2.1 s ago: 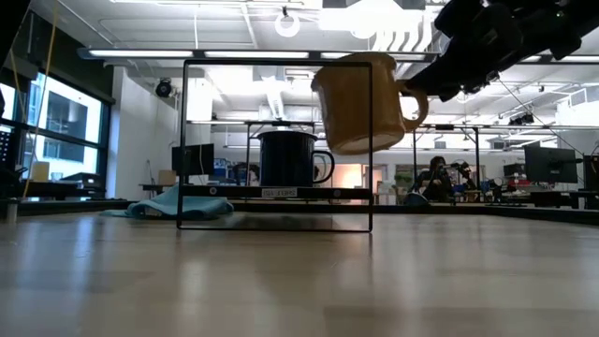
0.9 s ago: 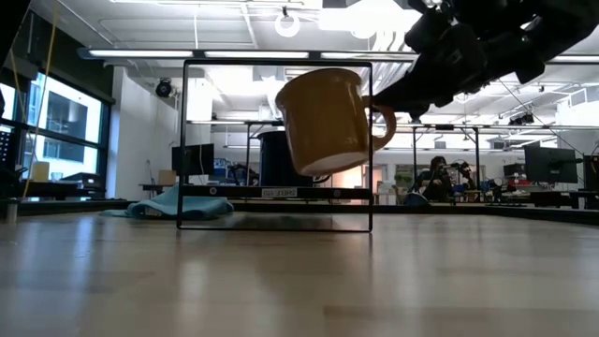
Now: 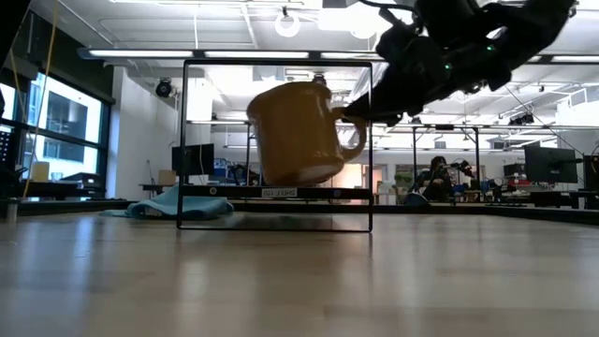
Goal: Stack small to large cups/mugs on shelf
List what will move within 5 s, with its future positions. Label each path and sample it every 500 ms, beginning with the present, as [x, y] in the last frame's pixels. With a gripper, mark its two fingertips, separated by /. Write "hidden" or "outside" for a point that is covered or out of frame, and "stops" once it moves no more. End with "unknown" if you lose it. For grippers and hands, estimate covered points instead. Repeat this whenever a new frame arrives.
large yellow mug: [299, 134] [290, 134] [289, 134] [289, 134] [290, 135] [290, 136] [288, 136] [287, 136] stops
robot's right gripper: [345, 115]/[344, 117] [334, 123]/[333, 125] [335, 126]/[334, 128] [337, 127]/[336, 130] [337, 127]/[336, 130] [334, 123]/[333, 125] [333, 120]/[332, 122] [331, 119]/[330, 121] stops

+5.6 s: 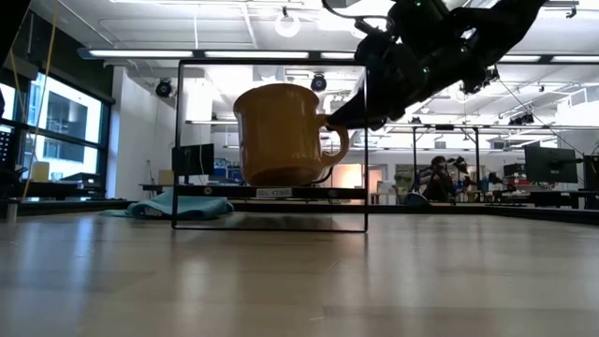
large yellow mug: [282, 135] [281, 136] [280, 138] [280, 139] [279, 139] [274, 139] [265, 137] [266, 138] [272, 136] [264, 138] [186, 144]
robot's right gripper: [330, 126]/[329, 128] [328, 126]/[327, 127] [328, 131]/[328, 132] [325, 128]/[325, 129] [325, 129]/[324, 129] [323, 124]/[322, 125] [311, 125]/[311, 126] [311, 125]/[311, 126] [319, 125]/[319, 127] [329, 121]/[329, 121] [334, 126]/[334, 127]

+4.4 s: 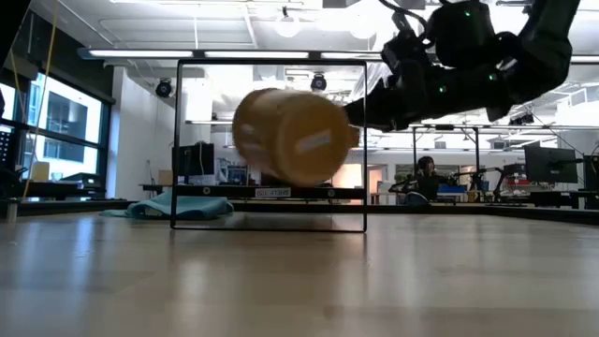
large yellow mug: [292, 138] [154, 140] [314, 159] stops
robot's left gripper: outside outside [296, 86]/[309, 82] [321, 48]/[335, 37] [323, 38]/[337, 25] [324, 6]/outside outside outside outside outside outside
robot's right gripper: [331, 119]/[331, 119] [333, 134]/[333, 134] [349, 119]/[349, 120] [375, 125]/[373, 128] [418, 122]/[413, 125] [492, 85]/[480, 94] [548, 1]/[530, 21] outside outside outside outside

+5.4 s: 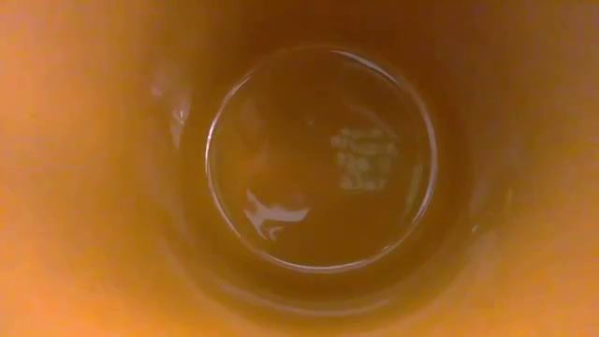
large yellow mug: [314, 159] [314, 159] [314, 159] [316, 159] [320, 159] [300, 143] [279, 127] [266, 108] [265, 86] [321, 89] [377, 91]
robot's right gripper: outside outside outside outside outside [565, 295]/[551, 293] [467, 168]/[466, 169] [398, 110]/[398, 110] [354, 58]/[354, 58] [414, 22]/[414, 22] [471, 34]/[471, 34]

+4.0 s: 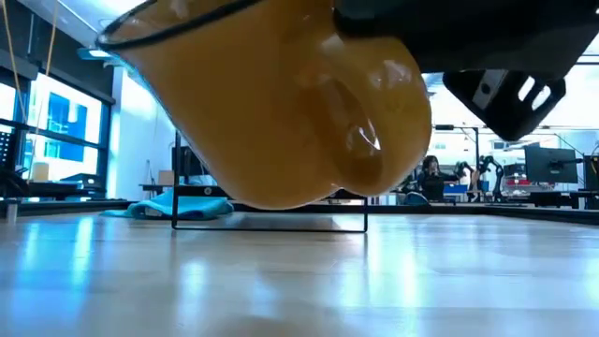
large yellow mug: [265, 86] [321, 89] [377, 91] [423, 106] [427, 150] [430, 150] [425, 161] [423, 167] stops
robot's right gripper: [354, 58]/[354, 58] [414, 22]/[414, 22] [471, 34]/[471, 34] [503, 33]/[503, 36] [509, 73]/[508, 79] [508, 76]/[507, 84] [502, 71]/[500, 112] [564, 101]/[559, 144] [531, 33]/[529, 60] [491, 75]/[492, 93] [454, 72]/[453, 102]

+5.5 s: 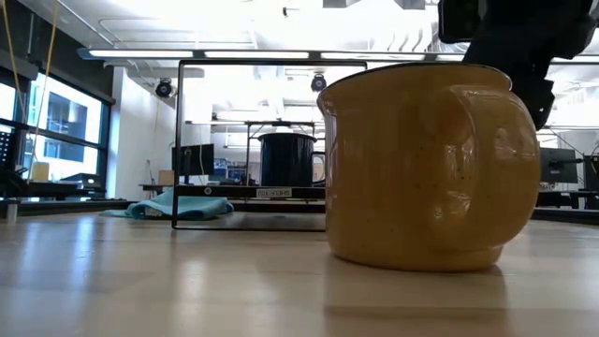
large yellow mug: [423, 167] [440, 162] [495, 136] [509, 125] [512, 73] [489, 58] [429, 74] [375, 79] [356, 77] [338, 74] [322, 82]
robot's right gripper: [457, 91]/[457, 124] [472, 123]/[474, 151] [484, 150]/[484, 151] [477, 115]/[477, 115] [470, 76]/[470, 76] [472, 66]/[472, 66] [418, 69]/[418, 69] [365, 78]/[365, 78] [350, 76]/[350, 76] [334, 69]/[334, 69] [319, 80]/[319, 80]

